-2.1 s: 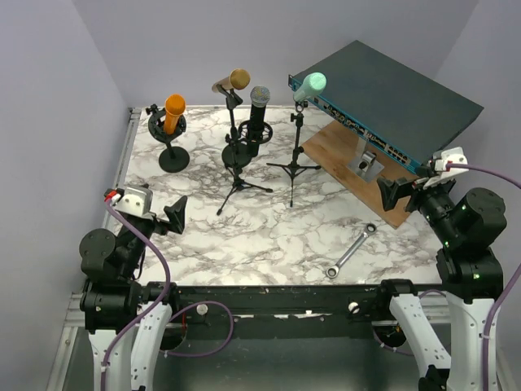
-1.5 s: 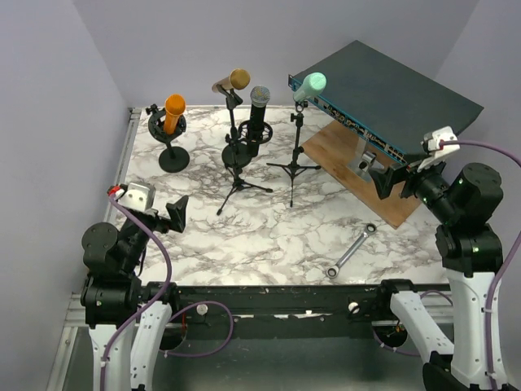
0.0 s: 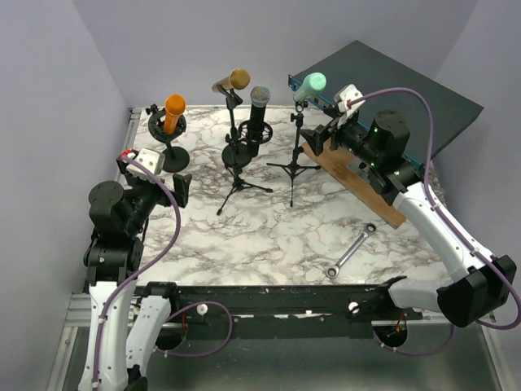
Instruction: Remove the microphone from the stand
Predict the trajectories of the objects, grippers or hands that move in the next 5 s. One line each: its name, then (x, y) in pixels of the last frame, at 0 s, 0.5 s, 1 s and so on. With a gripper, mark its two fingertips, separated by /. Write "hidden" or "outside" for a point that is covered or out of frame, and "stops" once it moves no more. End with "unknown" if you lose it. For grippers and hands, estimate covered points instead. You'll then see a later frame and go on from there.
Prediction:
orange microphone: (173, 113) (173, 113) (173, 113) hidden hidden (161, 125) (162, 204) (159, 234) (158, 239) stops
robot's left gripper: (157, 161)/(191, 173) (145, 124)/(181, 136) (152, 98)/(183, 113) (161, 94)/(180, 103) (162, 88)/(179, 97) (150, 96)/(168, 106) (161, 188)/(175, 194) (158, 214)/(171, 217) (156, 224)/(169, 225) (154, 227)/(167, 227) (150, 225)/(170, 226)
robot's right gripper: (300, 130)/(323, 109) (302, 144)/(323, 122) (298, 153)/(317, 131) (297, 157)/(315, 135) (296, 158)/(314, 137) (296, 159)/(314, 137) (295, 164)/(312, 142) (295, 167)/(312, 145) stops

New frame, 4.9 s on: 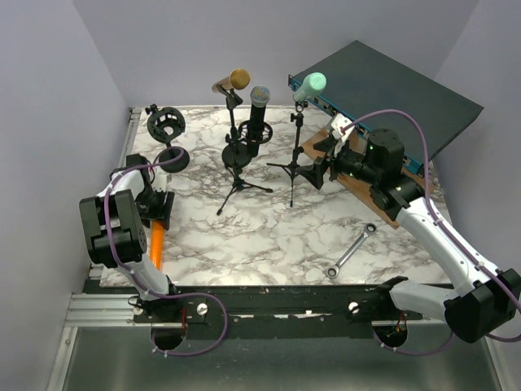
black round-base stand with shock mount: (169, 139) (169, 139) (169, 139) (169, 139) (169, 139) (169, 139) (170, 140) (171, 144) (172, 143) (189, 176) (212, 204)
robot's left gripper: (152, 225)/(169, 227) (140, 216)/(167, 219) (130, 188)/(159, 194) (133, 141)/(159, 148) (141, 132)/(162, 130) (148, 129)/(164, 121) (160, 129)/(170, 123) (162, 132)/(170, 126) (160, 131)/(170, 133) (180, 169)/(191, 177) (206, 198)/(212, 206)
robot's right gripper: (296, 169)/(313, 146) (296, 169)/(313, 146) (296, 170)/(312, 146) (296, 170)/(312, 146) (295, 171)/(310, 148) (293, 172)/(308, 149) (290, 169)/(306, 146) (278, 184)/(289, 156) (251, 203)/(256, 173) (224, 199)/(226, 171) (222, 211)/(221, 186)

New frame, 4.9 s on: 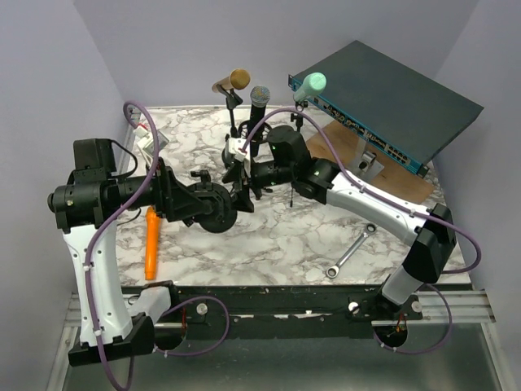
black round-base stand with shock mount: (209, 204) (222, 201) (225, 201) (222, 190) (219, 179) (217, 172) (217, 171) (217, 163) (219, 163) (221, 171) (222, 169)
robot's left gripper: (202, 196)/(209, 205) (210, 192)/(214, 201) (211, 187)/(214, 195) (194, 168)/(209, 188) (190, 175)/(209, 200) (209, 163)/(222, 183) (223, 162)/(228, 172) (221, 160)/(224, 162) (209, 155)/(225, 159) (214, 160)/(232, 179) (227, 163)/(228, 164)
robot's right gripper: (221, 208)/(222, 182) (225, 222)/(224, 202) (226, 216)/(225, 210) (229, 215)/(229, 209) (221, 210)/(221, 205) (218, 213)/(218, 209) (217, 213)/(216, 208) (215, 200)/(217, 195) (215, 192)/(218, 187) (220, 206)/(221, 201) (221, 195)/(222, 190)

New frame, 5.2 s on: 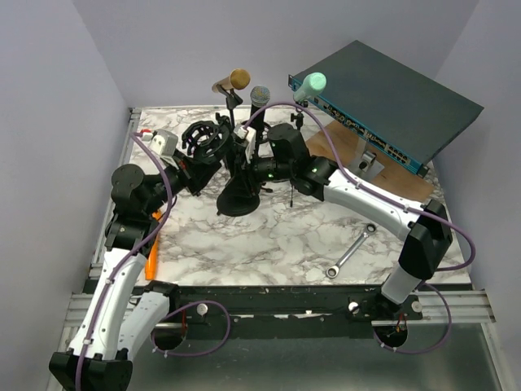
black round-base stand with shock mount: (221, 165) (224, 169) (231, 181) (241, 201) (237, 202) (232, 201) (232, 200) (229, 186) (223, 174) (224, 179) (225, 179)
robot's left gripper: (220, 162)/(220, 162) (194, 167)/(215, 185) (168, 160)/(201, 189) (177, 157)/(207, 183) (186, 160)/(214, 186) (213, 153)/(231, 182) (223, 163)/(236, 193) (204, 164)/(225, 195) (220, 183)/(236, 205) (212, 170)/(231, 186) (216, 168)/(233, 178)
robot's right gripper: (222, 192)/(225, 188) (224, 192)/(227, 187) (230, 205)/(232, 199) (245, 220)/(246, 214) (238, 214)/(239, 208) (234, 215)/(235, 209) (235, 215)/(235, 209) (230, 202)/(231, 197) (217, 195)/(219, 191) (218, 202)/(220, 197) (218, 203)/(220, 198)

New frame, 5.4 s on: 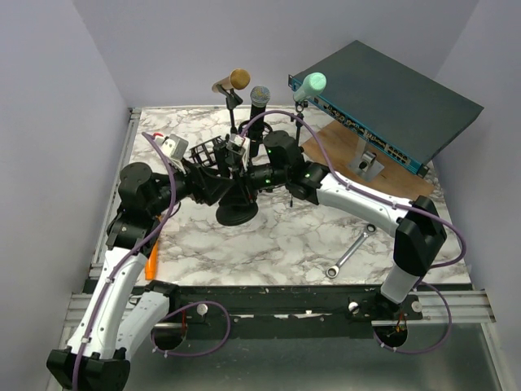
black round-base stand with shock mount: (225, 179) (228, 181) (227, 179) (226, 176) (221, 175) (203, 173) (165, 155) (151, 147) (152, 142) (168, 142) (178, 143)
robot's left gripper: (218, 170)/(233, 178) (213, 168)/(224, 172) (219, 167)/(229, 171) (228, 164)/(235, 166) (229, 166)/(233, 168) (207, 160)/(212, 162) (158, 136)/(165, 137) (148, 134)/(155, 134) (153, 127)/(160, 128) (169, 130)/(175, 131) (178, 132)/(183, 132)
robot's right gripper: (219, 203)/(220, 199) (217, 206)/(218, 201) (217, 204)/(218, 200) (216, 201)/(218, 196) (215, 202)/(217, 196) (216, 208)/(220, 185) (225, 219)/(227, 192) (228, 221)/(230, 194) (229, 224)/(230, 196) (233, 226)/(235, 198) (233, 224)/(236, 196)

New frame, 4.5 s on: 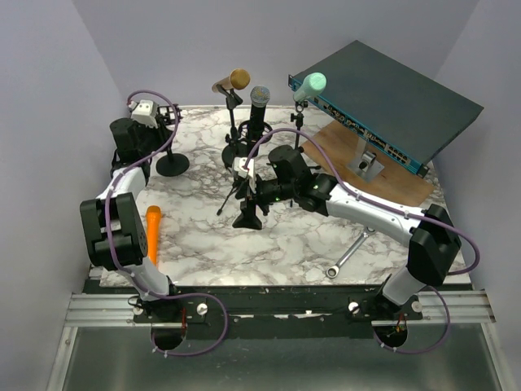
black round-base stand with shock mount: (168, 142) (178, 143) (180, 146) stops
black microphone with silver head: (257, 120) (257, 120) (257, 120) (257, 120) (257, 120) (257, 120) (257, 120) (259, 135) (261, 161) (263, 166) (266, 160)
black tripod stand with shock mount: (243, 166) (243, 166) (243, 166) (243, 166) (243, 166) (243, 166) (243, 166) (242, 181) (240, 203) (242, 206) (245, 203)
robot's left gripper: (168, 130)/(173, 131) (177, 132)/(183, 132) (174, 132)/(185, 132) (166, 138)/(184, 139) (156, 135)/(185, 141) (211, 137)/(232, 155) (232, 137)/(243, 149) (237, 144)/(243, 151) (236, 177)/(241, 185) (238, 181)/(243, 190) (241, 181)/(245, 191)
robot's right gripper: (232, 225)/(235, 198) (233, 224)/(236, 196) (233, 221)/(238, 193) (235, 205)/(245, 179) (248, 194)/(262, 166) (255, 190)/(271, 164) (260, 189)/(276, 164) (260, 185)/(277, 162) (255, 169)/(274, 147) (252, 172)/(260, 161) (254, 168)/(261, 157)

